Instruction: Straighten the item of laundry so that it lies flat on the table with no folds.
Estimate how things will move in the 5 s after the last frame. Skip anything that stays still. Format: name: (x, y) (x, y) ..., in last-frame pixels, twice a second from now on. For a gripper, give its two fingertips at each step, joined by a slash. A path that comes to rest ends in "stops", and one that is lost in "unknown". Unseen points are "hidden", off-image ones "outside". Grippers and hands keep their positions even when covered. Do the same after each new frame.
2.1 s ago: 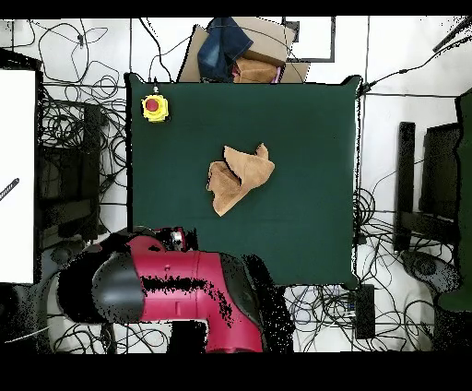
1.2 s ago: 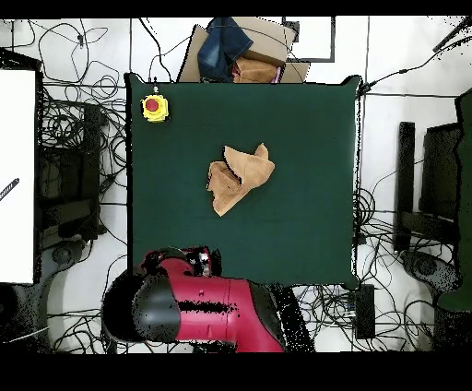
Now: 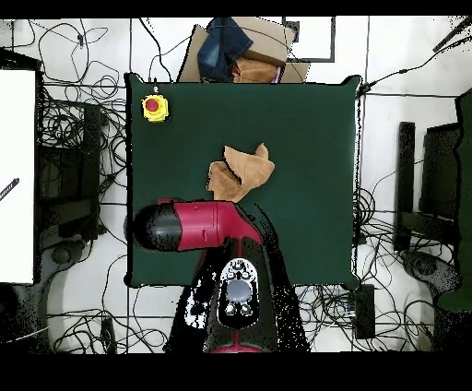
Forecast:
gripper: (188, 210)/(202, 207) (188, 192)/(203, 190) (189, 177)/(204, 174) (190, 167)/(205, 165) (191, 159)/(206, 157) (205, 150)/(220, 148) (214, 149)/(229, 148) (216, 145)/(231, 144) (219, 137)/(234, 136) (222, 127)/(237, 126) (225, 119)/(240, 118)

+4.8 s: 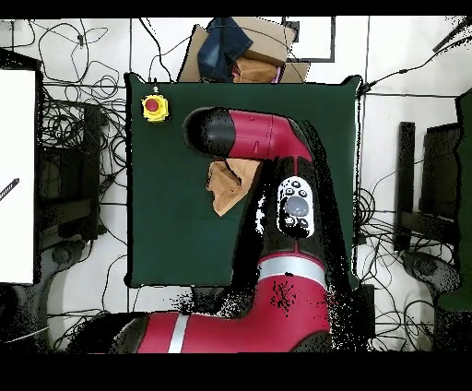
gripper: (223, 120)/(238, 119) (229, 122)/(244, 122) (237, 128)/(251, 128) (235, 132)/(250, 132) (220, 131)/(234, 130) (223, 130)/(237, 129) (227, 133)/(241, 133) (224, 134)/(237, 133) stops

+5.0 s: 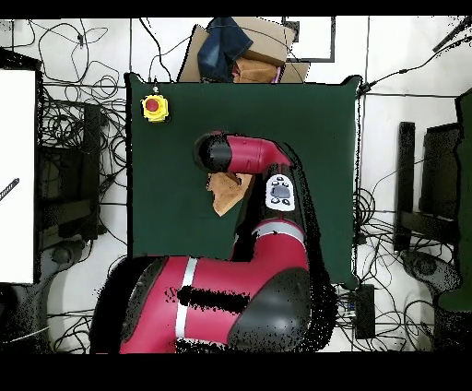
gripper: (223, 138)/(236, 137) (222, 139)/(235, 138) (227, 139)/(240, 138) (229, 137)/(242, 136) (228, 137)/(241, 136) (228, 140)/(240, 139) (217, 142)/(229, 141) (217, 143)/(230, 141) (220, 143)/(232, 141) (222, 148)/(234, 146) (222, 157)/(233, 155)

